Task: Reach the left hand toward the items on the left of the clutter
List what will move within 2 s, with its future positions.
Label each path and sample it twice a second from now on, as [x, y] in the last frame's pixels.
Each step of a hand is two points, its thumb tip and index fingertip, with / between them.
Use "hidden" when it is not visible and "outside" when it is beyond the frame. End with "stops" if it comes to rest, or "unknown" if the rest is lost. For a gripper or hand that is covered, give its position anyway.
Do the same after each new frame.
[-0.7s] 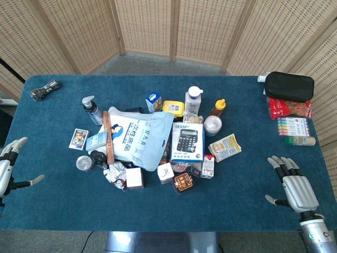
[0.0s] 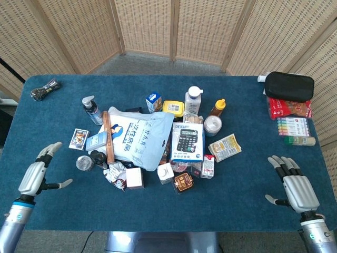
black-capped grinder bottle: [99, 160] [99, 160] [97, 164] [90, 159] [82, 147]
long narrow brown package: [108, 137] [108, 137] [110, 138] [108, 137] [101, 138]
small light blue box: [96, 141] [96, 141] [97, 141] hidden [104, 156]
left robot hand: [72, 180]/[62, 143] [103, 174]/[93, 139] [108, 170]/[102, 144] [103, 162]/[96, 151] [94, 149]/[85, 139]

